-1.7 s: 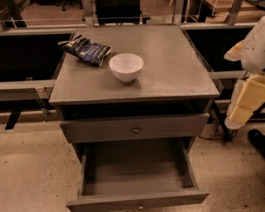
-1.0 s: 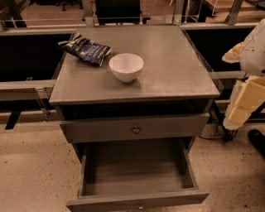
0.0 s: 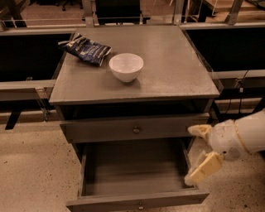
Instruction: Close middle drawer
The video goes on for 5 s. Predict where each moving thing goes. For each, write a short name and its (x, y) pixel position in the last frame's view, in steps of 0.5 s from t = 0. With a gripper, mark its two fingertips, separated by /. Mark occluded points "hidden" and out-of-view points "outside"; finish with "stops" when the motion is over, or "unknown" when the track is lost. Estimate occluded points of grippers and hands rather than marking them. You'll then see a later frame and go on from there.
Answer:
robot gripper: (189, 130)/(188, 182) (182, 139)/(179, 185) (179, 142)/(176, 185) (163, 156)/(158, 204) (150, 167)/(146, 210) (143, 176)/(140, 210) (145, 183)/(141, 210) (141, 205)/(140, 210) (140, 210)/(140, 210) (140, 210)/(140, 210) (138, 210)/(138, 210)

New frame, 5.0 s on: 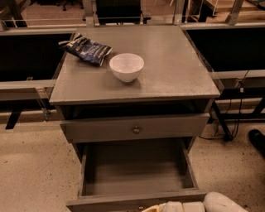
gray wooden drawer: (137, 174) (137, 174) (137, 174) (137, 174) (137, 174) (137, 174) (136, 171) (136, 167) (136, 164) (135, 162) (135, 160)
robot gripper: (138, 210)/(138, 210) (138, 210)/(138, 210) outside outside outside outside outside (113, 210)/(113, 210) (110, 210)/(110, 210) (110, 210)/(110, 210) (113, 207)/(113, 210)

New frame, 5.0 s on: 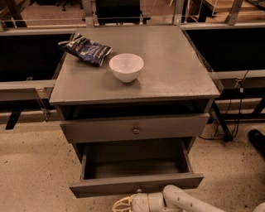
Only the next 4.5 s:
gray wooden drawer: (135, 160) (135, 157) (135, 154) (134, 151) (134, 147) (134, 145) (133, 143) (133, 142) (133, 139) (133, 137)
robot gripper: (113, 207)/(113, 210) (113, 203)/(113, 206) (113, 198)/(113, 201) (113, 194)/(113, 196) (113, 189)/(113, 191) (114, 185)/(114, 188) (115, 182)/(115, 184) (115, 179)/(115, 182) (116, 176)/(116, 178) (116, 174)/(116, 176)

